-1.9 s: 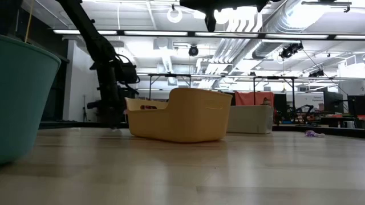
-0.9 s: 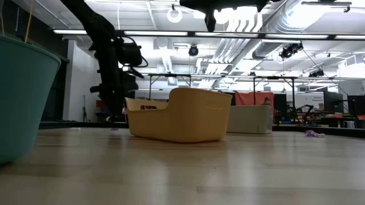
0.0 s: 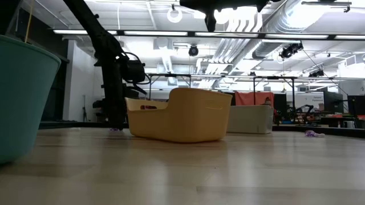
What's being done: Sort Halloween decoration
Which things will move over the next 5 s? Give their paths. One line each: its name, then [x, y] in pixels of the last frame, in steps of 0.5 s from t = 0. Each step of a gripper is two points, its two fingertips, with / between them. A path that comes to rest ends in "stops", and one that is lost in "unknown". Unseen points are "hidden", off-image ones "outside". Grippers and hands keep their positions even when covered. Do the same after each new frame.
purple wrapped candy: [116, 129] [127, 97] hidden hidden hidden hidden hidden hidden hidden hidden hidden
robot's left gripper: [117, 129]/[120, 129] [124, 106]/[124, 106] outside outside outside outside outside [141, 16]/[141, 8] [140, 19]/[140, 11] [140, 15]/[140, 8] [140, 15]/[140, 8]
robot's right gripper: [180, 3]/[180, 3] [180, 3]/[180, 3] outside outside outside outside outside [214, 20]/[214, 20] [324, 1]/[324, 1] outside outside

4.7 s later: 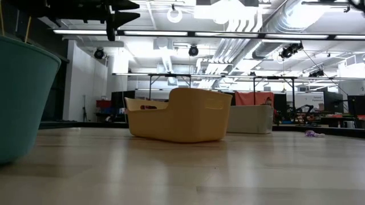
robot's left gripper: [140, 15]/[140, 8] [140, 15]/[140, 8] [140, 16]/[140, 8] [140, 17]/[140, 10] [141, 13]/[141, 5] outside [165, 4]/outside [92, 90]/[94, 90] [80, 120]/[81, 121] [80, 120]/[81, 121] [74, 129]/[75, 129]
robot's right gripper: outside outside outside [344, 4]/outside outside/[277, 10] outside/[200, 6] outside/[188, 7] [188, 1]/[190, 13] [188, 3]/[191, 16] stops

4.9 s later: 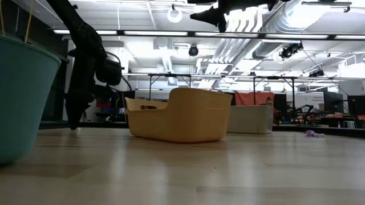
small white wrapped candy: [74, 129] [74, 129] [77, 122] [79, 117] hidden hidden hidden hidden hidden hidden hidden
robot's left gripper: [74, 127]/[75, 127] [74, 131]/[74, 131] [73, 131]/[73, 131] [89, 107]/[89, 106] [150, 29]/[150, 28] outside [180, 32]/[180, 32] [180, 99]/[180, 99] [177, 114]/[176, 114] [169, 105]/[166, 104] [163, 18]/[163, 11]
robot's right gripper: [188, 3]/[191, 17] [188, 3]/[191, 17] [188, 3]/[191, 17] [188, 2]/[191, 17] outside/[208, 2] outside outside outside/[211, 4] outside/[211, 7] outside/[212, 8] outside/[213, 10]

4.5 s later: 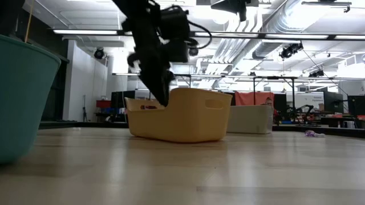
robot's left gripper: [169, 105]/[166, 104] [163, 18]/[163, 11] outside stops
robot's right gripper: outside/[212, 8] outside/[213, 10] outside/[212, 7] outside/[212, 8] [212, 9]/[217, 22] [287, 107]/[304, 109] [306, 121]/[326, 120] [310, 132]/[328, 129] [310, 137]/[328, 135] [308, 137]/[326, 136] [315, 136]/[324, 136]

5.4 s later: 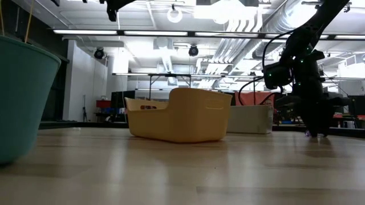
small white wrapped candy: [320, 136] [317, 132] [314, 128] hidden hidden hidden [181, 22] hidden hidden hidden hidden
robot's right gripper: [316, 136]/[323, 136] [316, 136]/[323, 136] [310, 128]/[317, 128] [276, 84]/[281, 87] [202, 16]/[202, 24] outside outside/[188, 6] [185, 74]/[182, 76] [188, 102]/[184, 102] [192, 89]/[184, 90] [244, 77]/[239, 84]

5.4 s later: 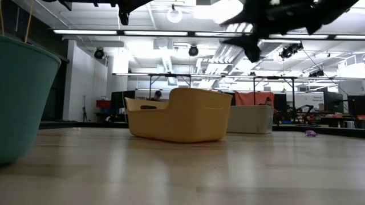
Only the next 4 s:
small white wrapped candy: [77, 129] [77, 129] [77, 129] [77, 129] [77, 129] [77, 129] [77, 129] [66, 129] [55, 129]
robot's left gripper: outside [154, 2]/outside [156, 2]/outside [156, 6]/outside [98, 89]/[104, 88] [72, 117]/[81, 118] [75, 119]/[84, 119] [75, 128]/[84, 129] [72, 124]/[80, 125]
robot's right gripper: [219, 29]/[219, 44] outside outside outside outside/[189, 6] outside/[190, 9] outside/[190, 11] [189, 1]/[191, 14] [190, 3]/[191, 16]

